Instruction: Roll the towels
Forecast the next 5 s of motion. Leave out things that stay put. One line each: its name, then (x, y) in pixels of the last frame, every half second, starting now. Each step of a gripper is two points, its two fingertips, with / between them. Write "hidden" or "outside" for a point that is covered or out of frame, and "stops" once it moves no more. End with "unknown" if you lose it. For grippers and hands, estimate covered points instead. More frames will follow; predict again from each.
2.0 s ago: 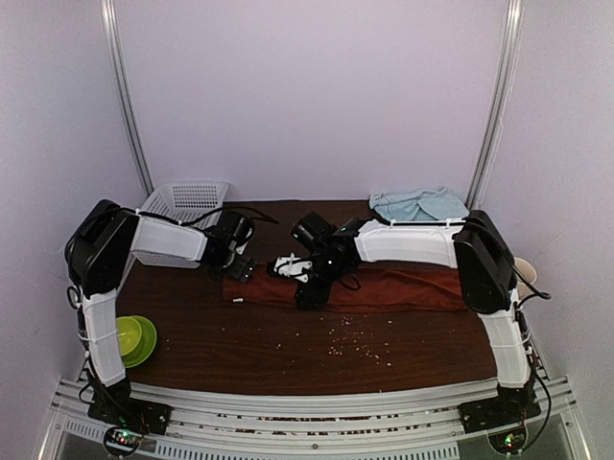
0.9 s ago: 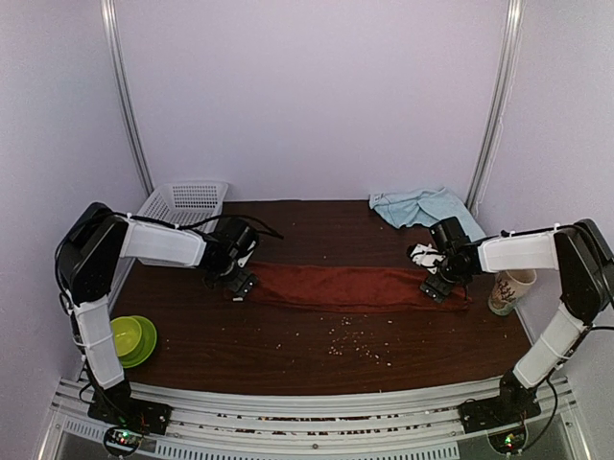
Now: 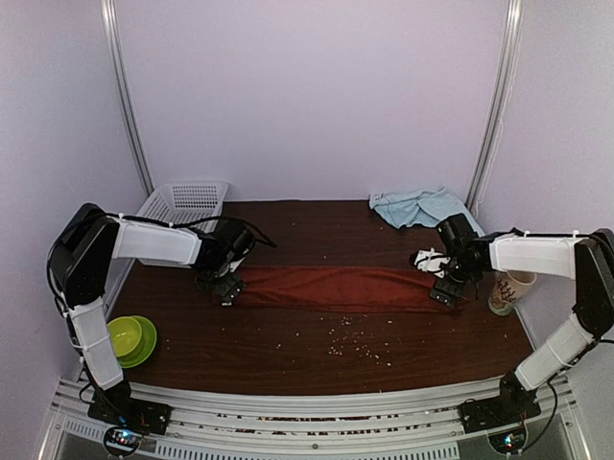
robot's left gripper: (205, 266)/(230, 290) (206, 237)/(234, 260) (213, 248)/(237, 271) (212, 243)/(234, 266) (211, 237)/(234, 260) (215, 222)/(242, 245) (224, 238)/(250, 262) (225, 242)/(251, 266) (224, 250)/(247, 275) (222, 248)/(244, 271) (221, 253)/(243, 278)
robot's right gripper: (437, 296)/(451, 264) (448, 268)/(468, 242) (450, 278)/(468, 252) (452, 272)/(470, 247) (450, 264)/(468, 236) (462, 285)/(479, 254) (468, 305)/(483, 274) (460, 294)/(477, 264) (450, 289)/(467, 260) (451, 298)/(466, 269) (460, 304)/(472, 273)

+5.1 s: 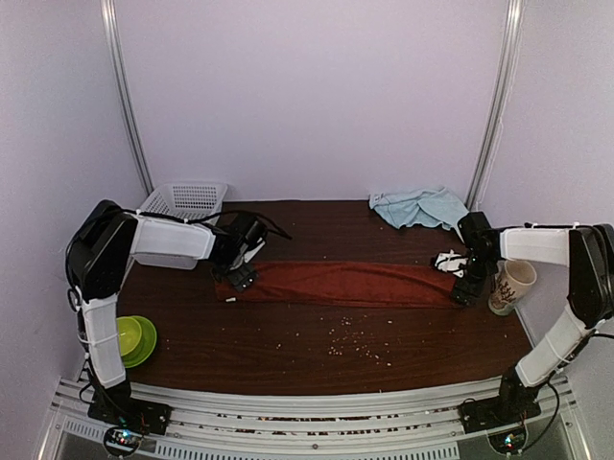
cream patterned mug: (511, 285) (511, 285) (511, 285) (513, 288) (514, 291) (516, 295) (517, 298) (519, 302) (521, 306) (522, 309) (524, 313)
robot's left gripper: (221, 253)/(244, 278) (239, 251)/(262, 279) (293, 248)/(317, 275) (308, 263)/(329, 290) (305, 268)/(325, 296) (283, 247)/(306, 274) (279, 238)/(305, 264) (257, 247)/(282, 272) stops
robot's right gripper: (458, 300)/(470, 270) (425, 258)/(444, 231) (387, 262)/(407, 239) (382, 268)/(402, 246) (383, 266)/(404, 243) (413, 255)/(434, 232) (465, 252)/(491, 230) (486, 249)/(515, 234) (488, 256)/(515, 243) (490, 283)/(513, 271) (495, 299)/(517, 284)

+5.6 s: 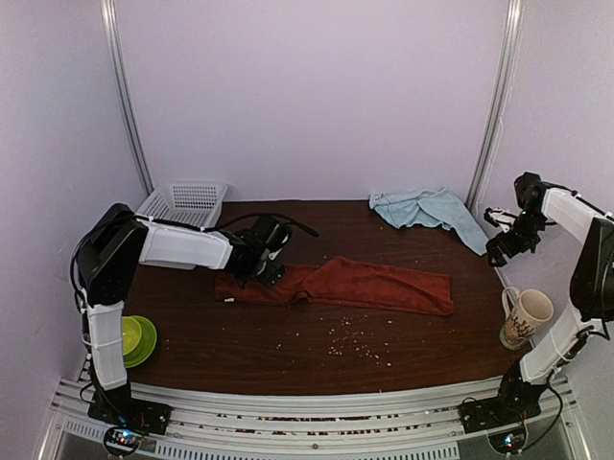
red towel: (338, 285) (338, 285) (338, 285) (338, 285) (339, 285) (340, 284) (343, 284) (346, 283) stops
robot's left gripper: (247, 246)/(273, 270) (231, 243)/(256, 265) (240, 244)/(265, 269) (248, 243)/(273, 268) (256, 243)/(280, 269) (335, 248)/(351, 283) (387, 279)/(392, 316) (369, 272)/(379, 309) (324, 246)/(345, 282) (284, 240)/(311, 274) (269, 241)/(298, 273)
robot's right gripper: (490, 264)/(514, 248) (447, 272)/(469, 264) (440, 282)/(459, 279) (446, 279)/(455, 278) (447, 279)/(447, 279) (444, 267)/(444, 267) (445, 251)/(445, 251) (442, 257)/(461, 256) (446, 273)/(462, 274) (441, 272)/(454, 273) (443, 273)/(443, 273)

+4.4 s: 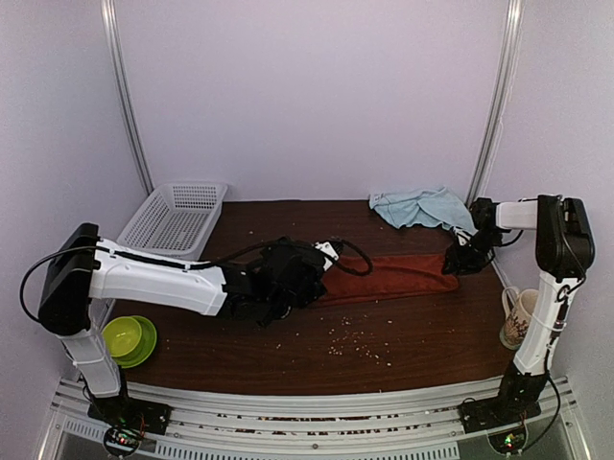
red towel: (349, 282) (349, 282) (360, 281) (366, 280) (341, 279) (316, 279) (305, 281) stops
robot's left gripper: (288, 242)/(314, 276) (271, 241)/(300, 273) (250, 239)/(281, 268) (238, 247)/(267, 273) (222, 246)/(253, 269) (204, 242)/(237, 263) (193, 243)/(227, 263) (191, 246)/(225, 266) (210, 256)/(243, 272) (246, 254)/(277, 265) (249, 263)/(280, 277)
robot's right gripper: (442, 272)/(455, 274) (442, 272)/(444, 273) (462, 273)/(462, 273) (472, 256)/(472, 256) (377, 237)/(377, 237) (298, 245)/(298, 245) (270, 257)/(270, 257) (252, 276)/(260, 276) (254, 237)/(265, 238) (308, 252)/(322, 246) (339, 225)/(354, 222)

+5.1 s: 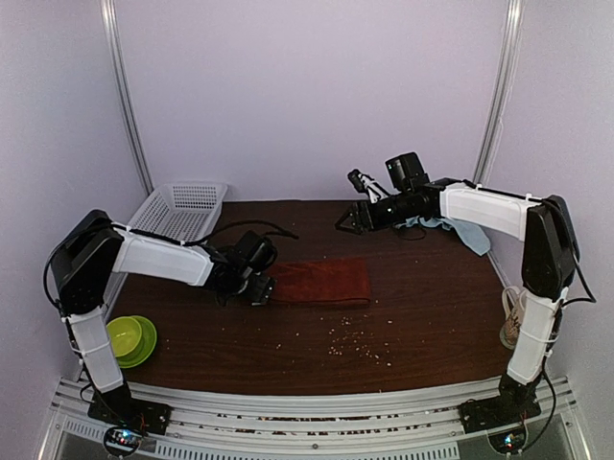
robot's left gripper: (238, 272)/(267, 286) (221, 281)/(251, 293) (206, 267)/(240, 277) (235, 264)/(263, 268) (239, 277)/(259, 276) (245, 276)/(263, 274) (244, 276)/(258, 274) (248, 272)/(251, 271) (247, 268)/(247, 268) (241, 266)/(243, 265) (231, 252)/(247, 251)
robot's right gripper: (338, 226)/(353, 223) (337, 225)/(353, 222) (337, 226)/(352, 223) (335, 229)/(354, 225) (334, 242)/(354, 237) (334, 243)/(354, 238) (334, 243)/(354, 238) (334, 243)/(353, 239) (334, 244)/(353, 240) (332, 245)/(350, 241) (341, 255)/(360, 246)

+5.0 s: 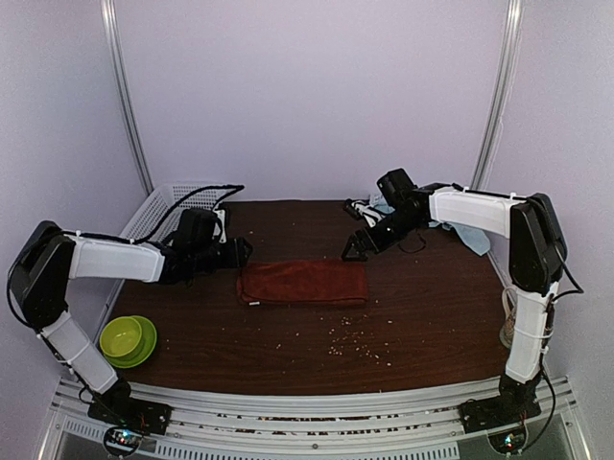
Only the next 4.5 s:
red towel: (302, 282) (302, 282) (302, 282) (302, 282) (302, 282) (304, 283) (309, 283) (315, 276) stops
robot's left gripper: (236, 251)/(252, 250) (260, 289)/(261, 289) (253, 293)/(257, 294) (238, 265)/(266, 271) (256, 285)/(288, 290) (262, 303)/(293, 307) (255, 292)/(287, 296) (272, 253)/(301, 256) (260, 235)/(289, 238) (306, 208)/(324, 211)
robot's right gripper: (343, 258)/(361, 249) (344, 287)/(352, 284) (350, 293)/(358, 290) (345, 262)/(361, 254) (347, 241)/(373, 224) (350, 252)/(374, 233) (361, 272)/(383, 249) (375, 303)/(397, 280) (360, 272)/(382, 250) (343, 286)/(360, 267)

